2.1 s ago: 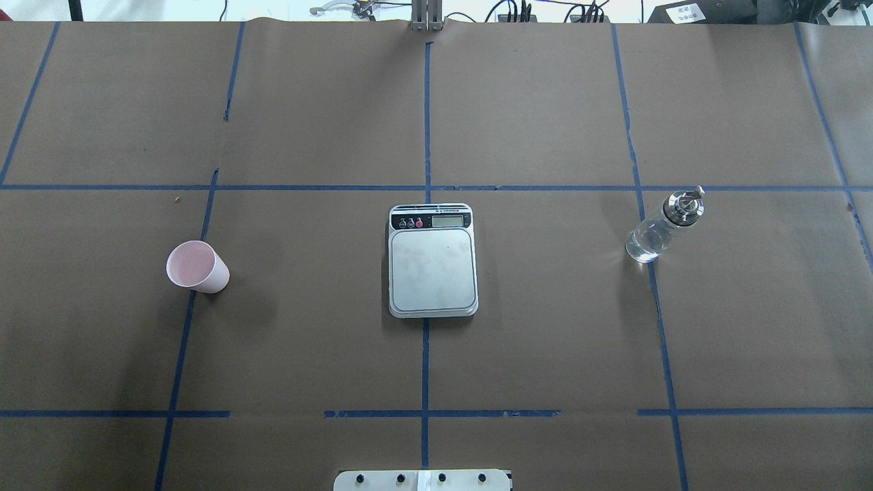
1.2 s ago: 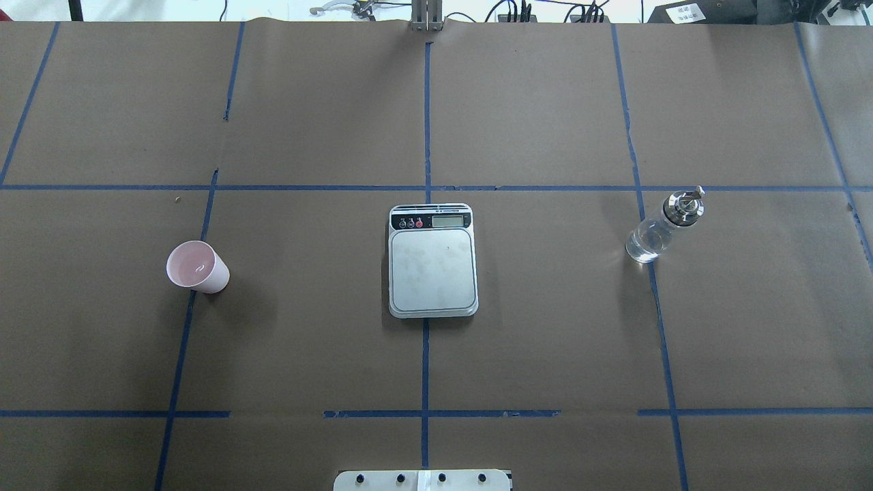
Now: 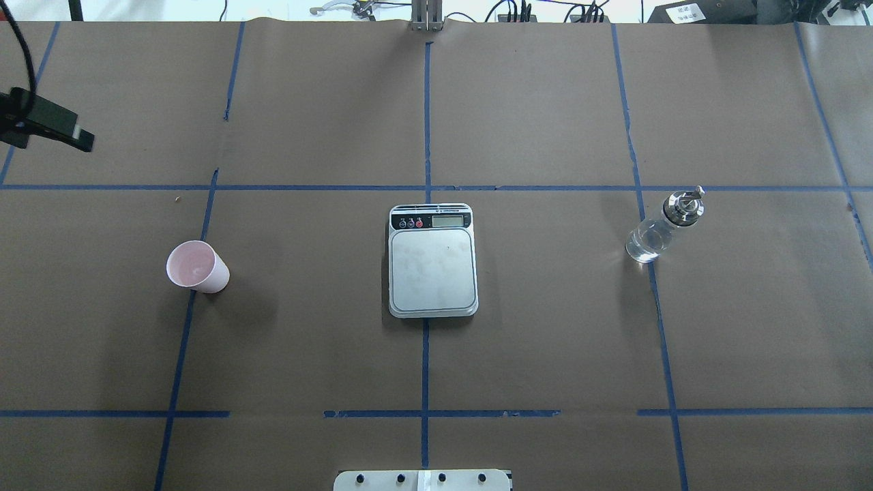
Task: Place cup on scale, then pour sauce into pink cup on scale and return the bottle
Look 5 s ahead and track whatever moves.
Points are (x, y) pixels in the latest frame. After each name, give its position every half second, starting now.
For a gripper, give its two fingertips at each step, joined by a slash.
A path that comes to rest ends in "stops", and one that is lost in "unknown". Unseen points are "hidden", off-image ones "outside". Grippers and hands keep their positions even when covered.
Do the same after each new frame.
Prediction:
pink cup: (198, 267) (198, 267) (198, 267) (198, 267) (198, 267) (200, 267) (211, 261) (249, 238) (335, 223) (405, 248) (424, 253)
robot's left gripper: (31, 143)/(91, 146) (111, 218)/(171, 209) (112, 249)/(168, 237) (136, 267)/(188, 255) (153, 275)/(202, 265) (175, 273)/(190, 269) (184, 269)/(186, 269) (224, 245)/(226, 245) (320, 230)/(322, 229) (384, 259)/(385, 258) (406, 265)/(408, 264)

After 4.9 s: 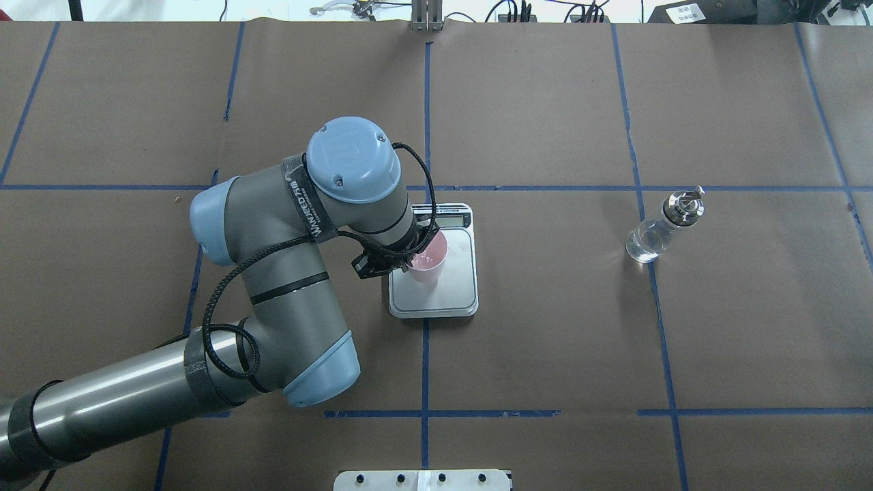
robot's left gripper: (404, 265)/(405, 264) (405, 263)/(408, 261) (398, 267)/(424, 250) (361, 274)/(416, 246) (283, 263)/(346, 239) (157, 188)/(227, 175) outside/(69, 140) outside outside outside outside
robot's right gripper: outside outside outside outside outside (789, 208)/(854, 219) (694, 259)/(755, 266) (663, 260)/(717, 262) (654, 259)/(706, 258) (646, 263)/(695, 256) (646, 249)/(696, 242)

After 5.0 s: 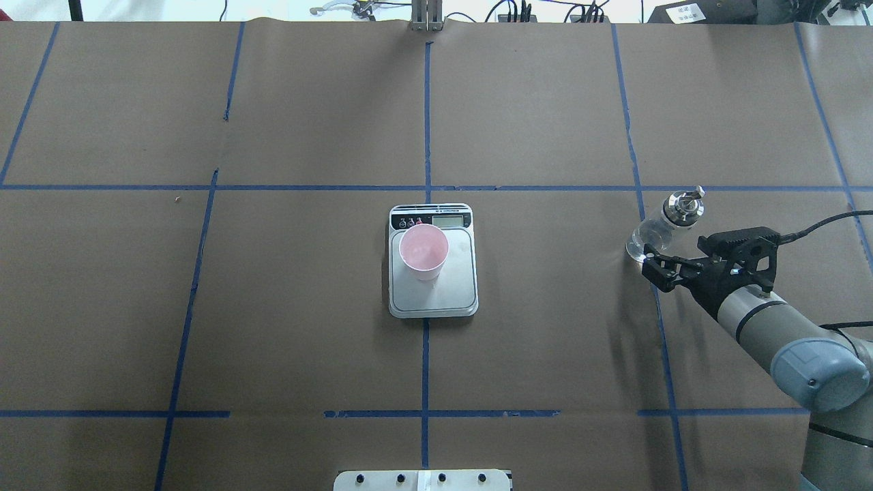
clear glass bottle with metal spout: (664, 228) (664, 228) (664, 228) (664, 228) (664, 228) (664, 228) (666, 216) (669, 200) (671, 183) (648, 159) (623, 135)
robot's right gripper: (646, 249)/(696, 242) (638, 239)/(688, 232) (637, 240)/(687, 233) (633, 241)/(682, 235) (633, 241)/(681, 234) (632, 236)/(681, 230) (626, 228)/(675, 223) (633, 220)/(671, 215) (640, 189)/(676, 182) (612, 150)/(652, 139) (599, 125)/(641, 107)

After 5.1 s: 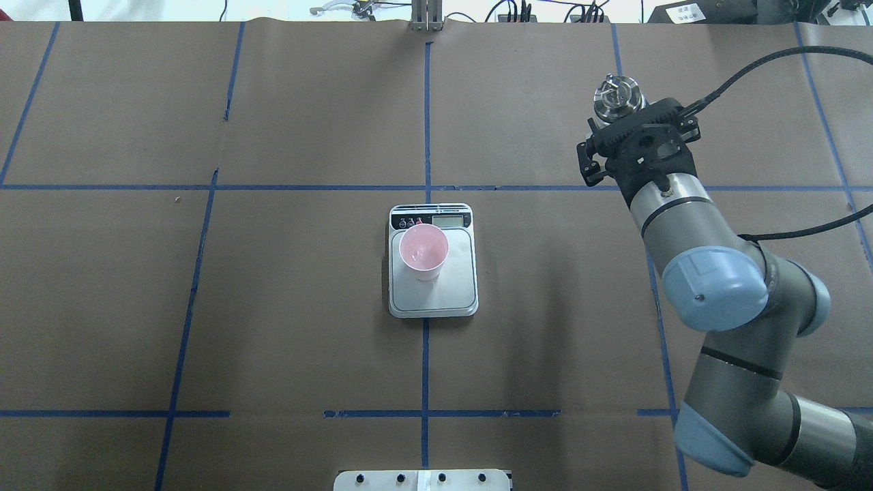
clear glass bottle with metal spout: (617, 128) (582, 156) (548, 185) (533, 193) (530, 189) (524, 183) (517, 179) (519, 174) (524, 169) (524, 165) (528, 164)
robot's right gripper: (593, 125)/(635, 104) (557, 157)/(595, 133) (538, 184)/(565, 162) (526, 189)/(545, 167) (527, 184)/(541, 163) (525, 175)/(533, 153) (521, 173)/(522, 150) (527, 167)/(521, 145) (532, 162)/(522, 141) stops

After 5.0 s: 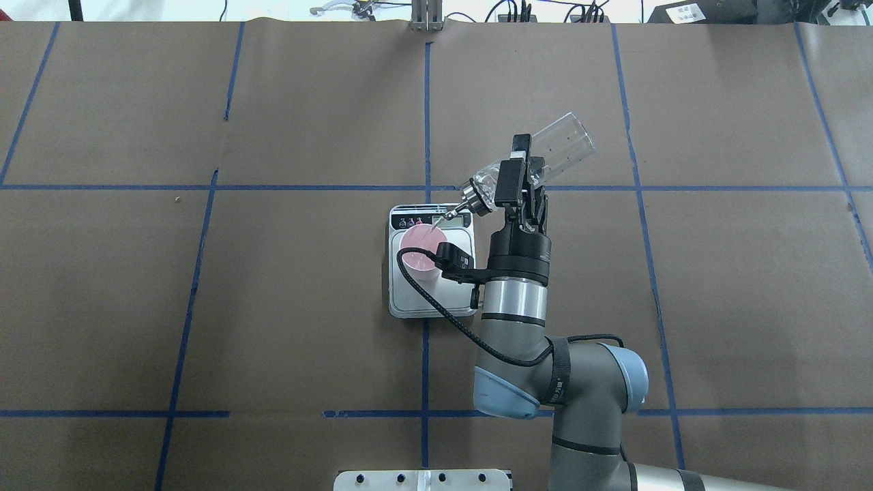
clear glass bottle with metal spout: (528, 164) (526, 169) (522, 175) (529, 177) (542, 179) (576, 174) (623, 167) (655, 179) (670, 200) (673, 206) (673, 209)
robot's right gripper: (535, 156)/(523, 136) (531, 162)/(528, 140) (524, 168)/(529, 145) (515, 172)/(529, 149) (516, 172)/(547, 149) (546, 171)/(589, 157) (600, 163)/(643, 157) (630, 178)/(670, 176) (643, 195)/(681, 199) (647, 203)/(683, 209) (651, 201)/(688, 207)

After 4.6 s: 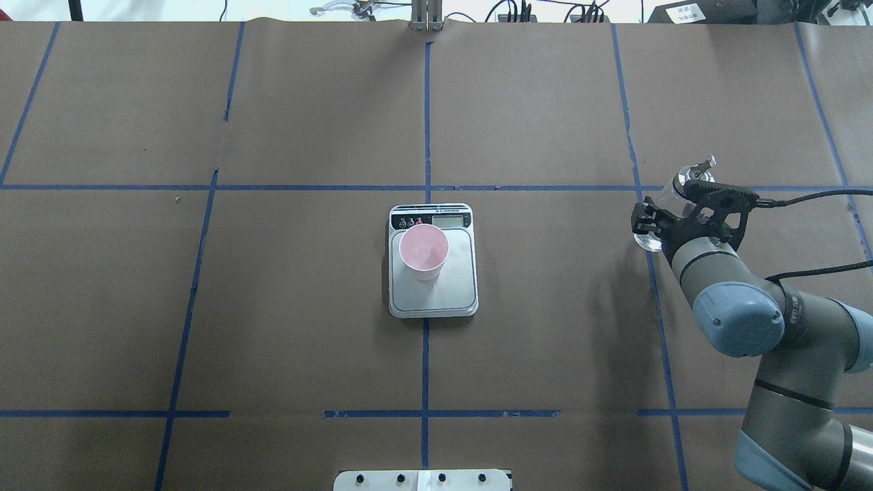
robot's right gripper: (647, 203)/(684, 209) (651, 200)/(688, 206) (648, 202)/(684, 208) (646, 206)/(682, 213) (647, 210)/(682, 217) (644, 210)/(688, 219) (640, 213)/(692, 222) (637, 237)/(688, 247) (645, 279)/(703, 290) (662, 301)/(729, 317) (741, 227)/(823, 237)

